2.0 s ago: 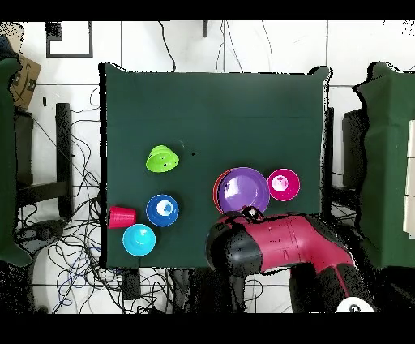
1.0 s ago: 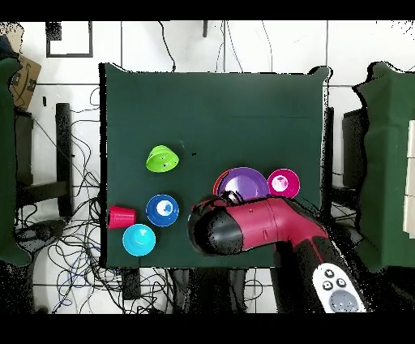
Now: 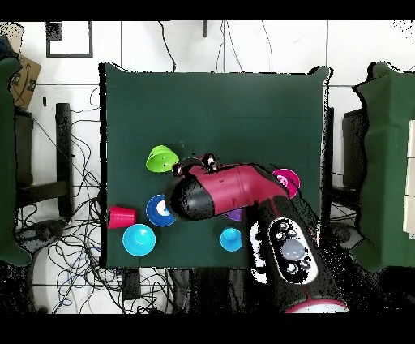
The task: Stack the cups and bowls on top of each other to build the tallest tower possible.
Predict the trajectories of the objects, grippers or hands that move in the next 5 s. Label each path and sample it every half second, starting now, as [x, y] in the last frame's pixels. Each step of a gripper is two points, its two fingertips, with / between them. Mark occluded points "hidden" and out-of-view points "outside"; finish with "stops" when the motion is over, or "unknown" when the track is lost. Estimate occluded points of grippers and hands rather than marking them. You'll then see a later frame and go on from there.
gripper: [191, 158]/[204, 154] [182, 161]/[195, 158] [192, 170]/[204, 167] [195, 171]/[207, 169] [196, 165]/[208, 162] [195, 161]/[208, 159] [189, 162]/[202, 160] [181, 166]/[194, 164] [175, 168]/[188, 166] [163, 176]/[176, 172] [157, 183]/[170, 179]

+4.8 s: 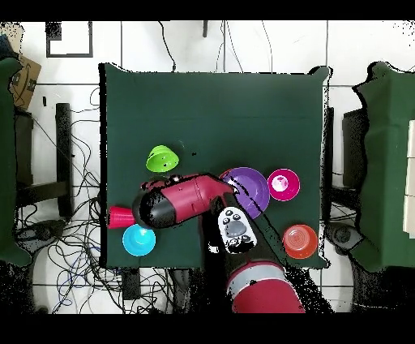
gripper: [159, 179]/[172, 176] [158, 188]/[170, 184] [162, 190]/[174, 186] [166, 191]/[178, 188] [169, 191]/[181, 188] [168, 192]/[180, 189] [171, 193]/[182, 190] [172, 196]/[183, 192] [177, 200]/[188, 197] stops

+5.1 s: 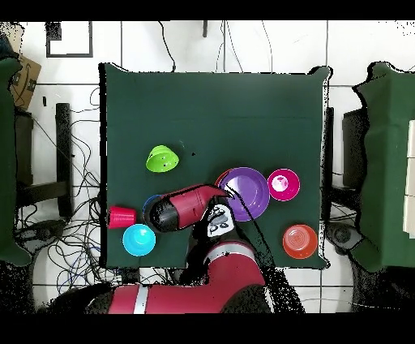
gripper: [178, 199]/[189, 196] [179, 193]/[190, 190] [182, 185]/[194, 182] [187, 187]/[199, 185] [183, 194]/[195, 192] [174, 202]/[186, 199] [163, 206]/[175, 202] [157, 210]/[169, 205] [160, 210]/[172, 205] [162, 210]/[174, 206] [165, 211]/[176, 207]

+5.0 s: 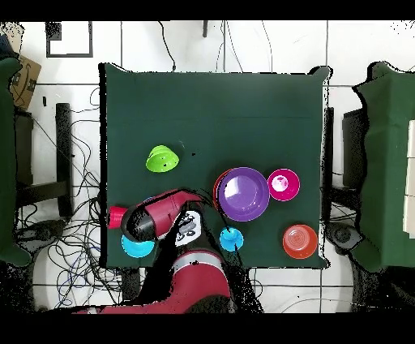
dark blue bowl: [154, 213] [154, 213] [156, 213] hidden hidden hidden [170, 203] [179, 200] [186, 199] [193, 195] [198, 186]
gripper: [165, 211]/[176, 207] [167, 209]/[177, 205] [170, 210]/[180, 206] [171, 211]/[181, 207] [173, 209]/[179, 207] [174, 208]/[178, 207] [178, 201]/[178, 201] [197, 196]/[197, 196] [201, 196]/[201, 196] [211, 196]/[211, 196] [220, 187]/[220, 187]

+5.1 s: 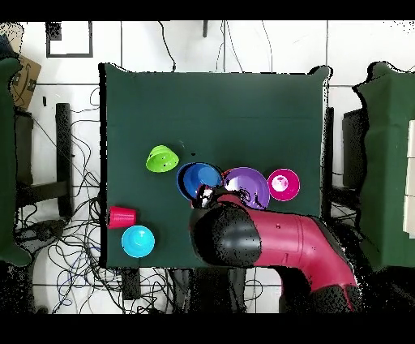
dark blue bowl: [199, 184] [219, 183] [239, 186] [240, 189] [241, 190] [243, 193] [243, 193] [243, 194] [245, 194] [246, 194] [242, 191]
gripper: [222, 186]/[222, 186] [245, 186]/[245, 186] [265, 189]/[265, 189] [264, 191]/[264, 191] [263, 191]/[263, 191] [265, 193]/[265, 193] [263, 193]/[263, 193] [262, 193]/[262, 193] [265, 192]/[265, 192] [265, 191]/[265, 191] [261, 187]/[261, 187]

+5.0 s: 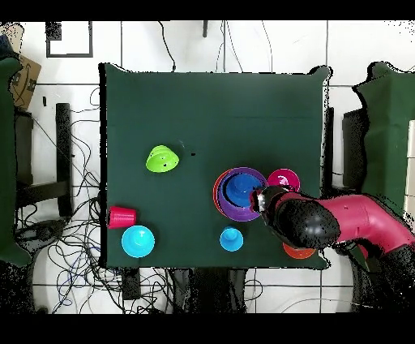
dark blue bowl: [242, 190] [238, 188] [237, 188] [238, 188] [240, 189] [243, 191] [239, 191] [236, 192] [237, 192] [237, 194] [235, 196]
gripper: [260, 186]/[260, 186] [256, 184]/[256, 184] [255, 184]/[255, 184] [256, 184]/[256, 184] [259, 185]/[259, 185] [260, 186]/[260, 186] [256, 186]/[256, 186] [252, 186]/[252, 186] [255, 187]/[255, 187] [252, 189]/[252, 189] [251, 193]/[251, 193]

